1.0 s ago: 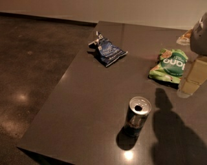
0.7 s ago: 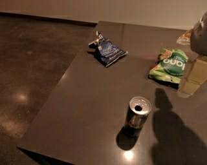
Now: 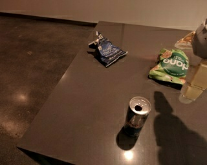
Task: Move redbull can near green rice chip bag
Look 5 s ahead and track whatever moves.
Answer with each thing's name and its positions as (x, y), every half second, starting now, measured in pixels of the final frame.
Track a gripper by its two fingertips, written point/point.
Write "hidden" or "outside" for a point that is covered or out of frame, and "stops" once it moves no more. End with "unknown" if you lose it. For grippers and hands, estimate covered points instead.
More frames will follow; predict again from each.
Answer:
Red Bull can: (136, 117) (136, 117) (136, 117) (136, 117) (136, 117) (136, 117) (136, 118) (143, 105) (154, 88) (162, 79) (166, 76)
robot gripper: (175, 45)/(184, 101) (167, 57)/(177, 120) (159, 69)/(170, 140) (142, 79)/(156, 151) (133, 82)/(146, 157) (128, 90)/(135, 144) (125, 99)/(127, 123) (133, 86)/(133, 107) (145, 70)/(143, 87) (154, 61)/(151, 75) (160, 58)/(154, 69)

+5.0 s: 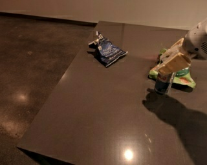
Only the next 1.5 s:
Red Bull can: (166, 76) (168, 76) (169, 76) (170, 76)
robot gripper: (160, 58)/(154, 69) (163, 58)/(157, 69) (165, 58)/(161, 69) (167, 58)/(163, 69)

